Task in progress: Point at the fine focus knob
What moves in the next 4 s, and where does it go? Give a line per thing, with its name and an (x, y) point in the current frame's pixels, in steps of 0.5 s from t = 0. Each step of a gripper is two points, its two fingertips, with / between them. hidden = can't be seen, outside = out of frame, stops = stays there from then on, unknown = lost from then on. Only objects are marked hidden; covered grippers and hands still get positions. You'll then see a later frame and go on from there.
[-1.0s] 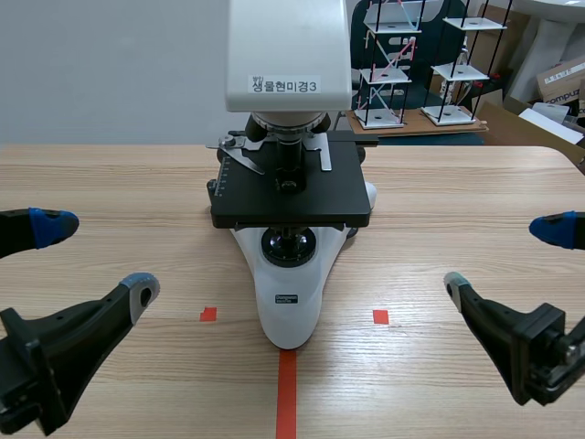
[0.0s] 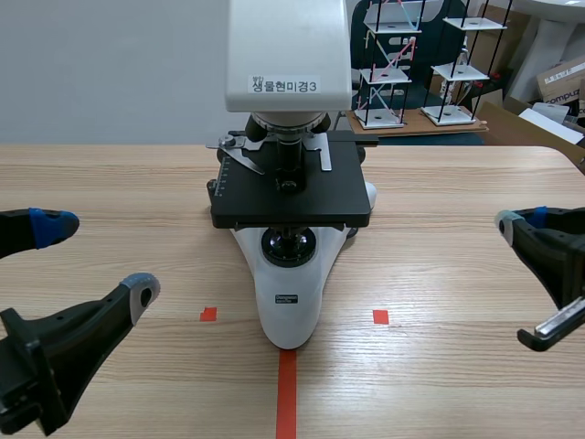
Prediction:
robot's right gripper: (513, 216)/(513, 216) (527, 193)/(527, 192) (446, 173)/(446, 173) (437, 141)/(437, 141) stops

